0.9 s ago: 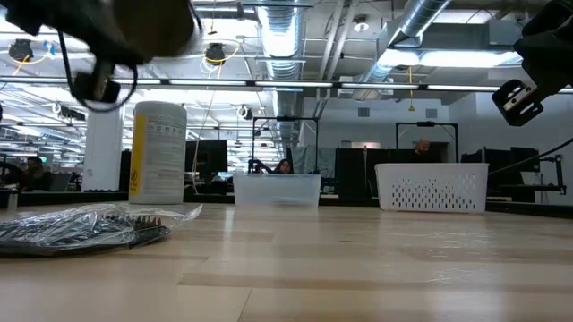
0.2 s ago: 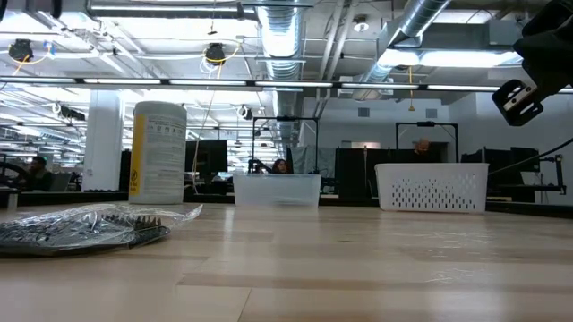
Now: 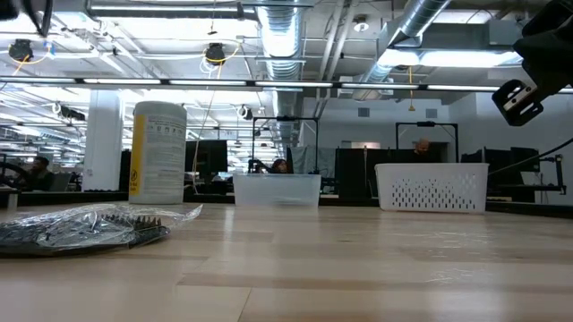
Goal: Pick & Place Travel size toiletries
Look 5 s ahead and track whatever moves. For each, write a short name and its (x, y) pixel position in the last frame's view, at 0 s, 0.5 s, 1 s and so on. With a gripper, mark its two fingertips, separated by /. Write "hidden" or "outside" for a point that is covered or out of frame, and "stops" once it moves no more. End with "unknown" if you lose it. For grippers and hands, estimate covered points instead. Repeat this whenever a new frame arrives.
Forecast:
black hairbrush in clear plastic bag: (84, 231) (84, 231) (84, 231) (84, 231) (84, 231) (84, 231) (84, 231) (86, 226) (118, 208) (208, 124) hidden
robot's left gripper: outside outside outside outside (175, 51)/(167, 6) (212, 135)/(205, 119) (199, 205)/(200, 211) (184, 234)/(183, 243) (194, 217)/(194, 217) (233, 77)/(233, 77) outside

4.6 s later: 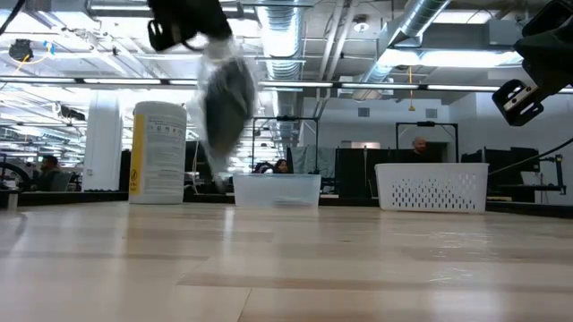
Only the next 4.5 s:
robot's left gripper: (227, 47)/(227, 47) outside outside outside outside outside outside outside outside outside

